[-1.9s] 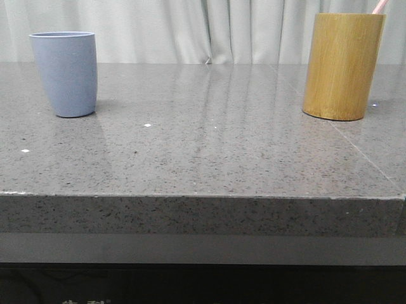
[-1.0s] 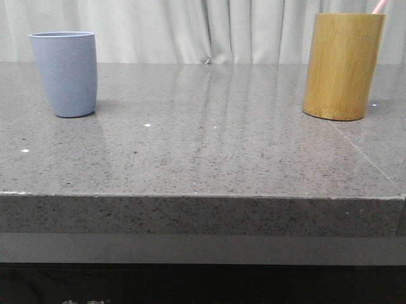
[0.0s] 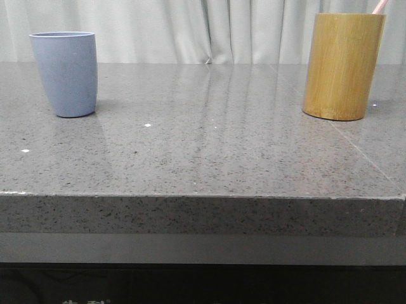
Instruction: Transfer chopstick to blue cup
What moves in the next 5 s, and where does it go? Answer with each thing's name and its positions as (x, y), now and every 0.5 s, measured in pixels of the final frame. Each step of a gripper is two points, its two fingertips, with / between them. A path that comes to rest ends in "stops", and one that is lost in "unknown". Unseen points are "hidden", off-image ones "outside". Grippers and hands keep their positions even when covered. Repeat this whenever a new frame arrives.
blue cup: (67, 73) (67, 73) (67, 73) (67, 73) (67, 73) (67, 73) (87, 60) (139, 38) (195, 55) (219, 65) (223, 73)
black gripper: outside outside outside outside outside (24, 40)/(59, 42) (56, 38)/(68, 38) (108, 16)/(120, 15) (165, 35)/(176, 34) (188, 45)/(200, 44) (194, 53)/(205, 52)

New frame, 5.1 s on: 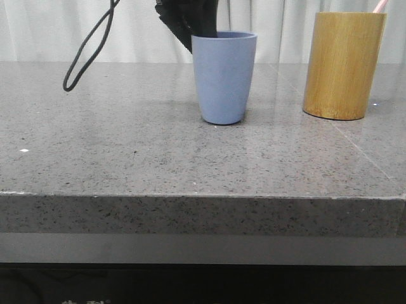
pink chopstick: (363, 33) (363, 33) (363, 33) (363, 33) (363, 33) (365, 33) hidden hidden hidden (226, 17) (235, 30)
black gripper: (195, 54)/(207, 53) (192, 31)/(221, 33) outside outside outside outside outside outside outside outside outside

